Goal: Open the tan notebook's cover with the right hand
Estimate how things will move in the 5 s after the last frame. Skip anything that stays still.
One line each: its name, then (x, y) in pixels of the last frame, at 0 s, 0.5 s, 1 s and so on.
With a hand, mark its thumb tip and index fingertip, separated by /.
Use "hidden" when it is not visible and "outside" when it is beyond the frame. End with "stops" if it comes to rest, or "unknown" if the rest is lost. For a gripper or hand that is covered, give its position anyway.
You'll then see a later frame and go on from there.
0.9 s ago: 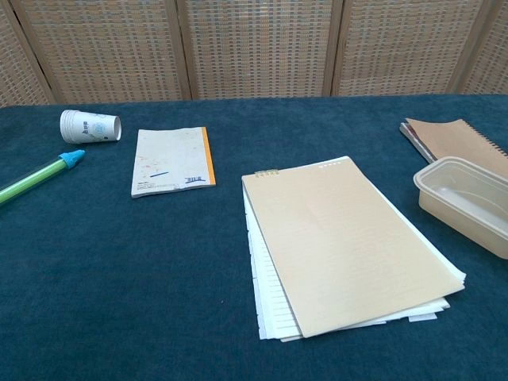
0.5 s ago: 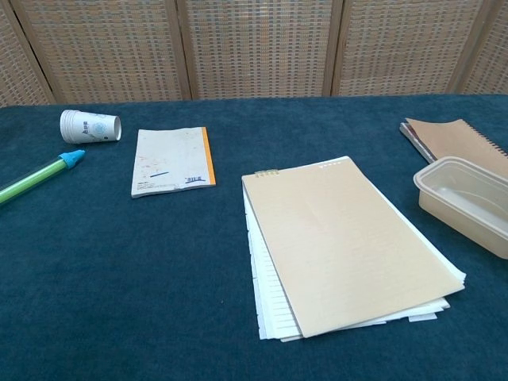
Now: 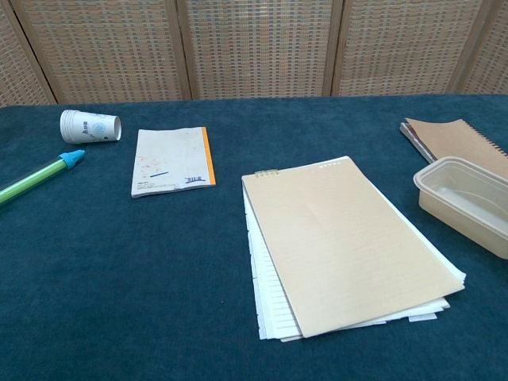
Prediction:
large tan notebook with lined pages: (344, 249) (344, 249) (344, 249) (344, 249) (344, 249) (344, 249) (343, 249) (341, 246) (340, 244) (332, 240) (324, 237)
right five-fingered robot hand: outside outside (456, 283)/(409, 163) (430, 306)/(386, 198) (421, 317)/(381, 218) (417, 321)/(378, 227) (415, 317)/(377, 230) (410, 300)/(375, 231) (410, 301)/(374, 234) (391, 287)/(356, 226) (374, 251)/(340, 198)

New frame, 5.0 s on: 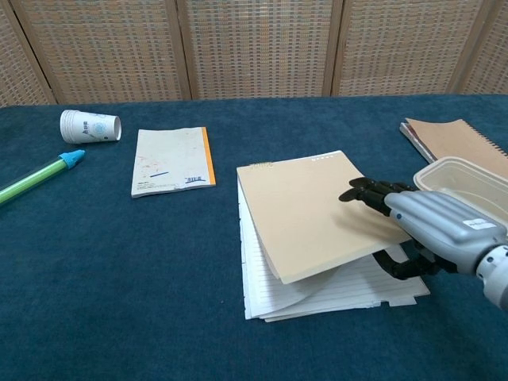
large tan notebook with lined pages: (324, 237) (313, 228) (311, 242) (342, 281) (363, 313) (363, 300) (356, 261) (350, 214) (345, 208) (342, 214) (339, 219)
right five-fingered robot hand: (374, 251)/(340, 198) (352, 237)/(325, 213) (356, 237)/(335, 214) (402, 262)/(371, 242) (444, 303)/(404, 284) (437, 265)/(400, 240) (414, 183)/(390, 152) (387, 92)/(376, 64) (363, 69)/(352, 47) (347, 71)/(338, 52) (334, 79)/(326, 60)

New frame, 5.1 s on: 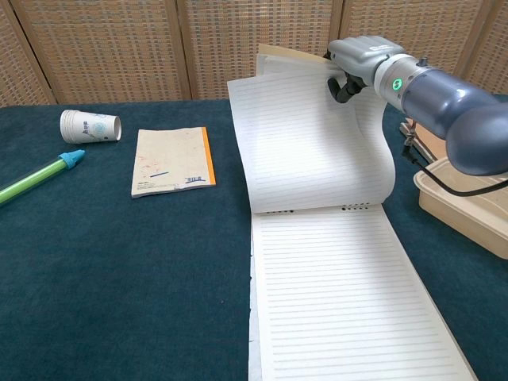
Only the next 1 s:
large tan notebook with lined pages: (338, 220) (332, 235) (333, 251)
right five-fingered robot hand: (331, 80)/(323, 62) (329, 116)/(310, 77) (336, 116)/(310, 52)

